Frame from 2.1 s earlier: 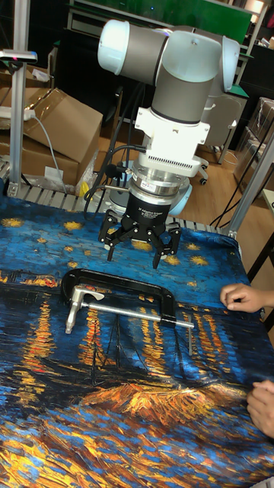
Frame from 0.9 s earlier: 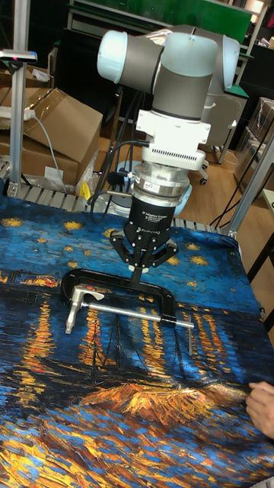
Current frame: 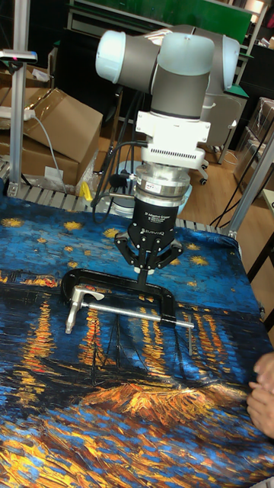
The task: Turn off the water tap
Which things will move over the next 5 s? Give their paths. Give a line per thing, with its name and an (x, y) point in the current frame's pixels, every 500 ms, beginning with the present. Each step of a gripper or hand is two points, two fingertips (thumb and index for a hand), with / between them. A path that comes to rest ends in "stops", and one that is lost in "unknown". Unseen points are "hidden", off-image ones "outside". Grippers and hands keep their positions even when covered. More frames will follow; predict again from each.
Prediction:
black two-finger gripper: (139, 289)/(143, 289) (139, 287)/(143, 288) (139, 287)/(143, 288) (139, 283)/(143, 283) (138, 277)/(142, 277) (125, 293)/(129, 294) (117, 301)/(121, 301) (114, 301)/(118, 302) (111, 301)/(115, 302) (109, 301)/(113, 302) (108, 299)/(112, 299)
hand on the left: (259, 379)/(255, 371) (262, 378)/(255, 377) (258, 379)/(250, 382) (257, 379)/(250, 382) (257, 380)/(249, 382) (257, 380)/(249, 382) (246, 368)/(236, 368) (227, 349)/(214, 345) (208, 330)/(193, 321) (179, 328)/(163, 314) (172, 329)/(157, 315)

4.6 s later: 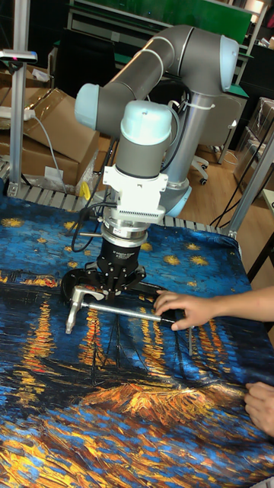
silver water tap: (80, 304) (81, 305) (83, 307) (87, 311) (92, 314) (93, 316) (93, 316) (93, 316) (93, 317) (91, 318) (89, 319)
black C-clamp: (126, 298) (126, 299) (127, 301) (130, 302) (133, 304) stops
black two-finger gripper: (109, 301)/(113, 302) (108, 298)/(112, 299) (107, 295)/(111, 296) (107, 294)/(111, 295) (107, 293)/(111, 294) (107, 294)/(111, 294) (107, 295)/(111, 296) (108, 300)/(112, 300) (109, 304)/(112, 304) (107, 307)/(111, 307) (101, 310)/(105, 310)
hand on the left: (173, 328)/(157, 314) (172, 330)/(157, 315) (172, 331)/(158, 316) (176, 332)/(160, 317) (180, 334)/(163, 318) (183, 332)/(166, 319) (185, 327)/(170, 319) (187, 322)/(177, 318) (189, 316)/(183, 317) (189, 314)/(186, 316) (189, 314)/(185, 316)

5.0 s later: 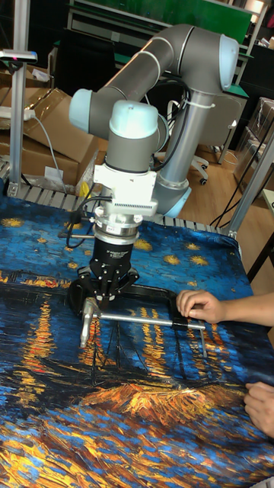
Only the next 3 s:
silver water tap: (89, 319) (86, 319) (83, 319) (81, 319) stops
black two-finger gripper: (101, 310)/(105, 310) (98, 307)/(102, 308) (95, 305)/(99, 306) (92, 303)/(95, 304) (94, 287)/(98, 288) (96, 272)/(100, 273) (99, 256)/(103, 257)
hand on the left: (189, 314)/(185, 316) (189, 314)/(185, 316) (189, 314)/(185, 316) (188, 315)/(185, 316) (198, 310)/(194, 311) (208, 306)/(204, 305) (218, 301)/(214, 300)

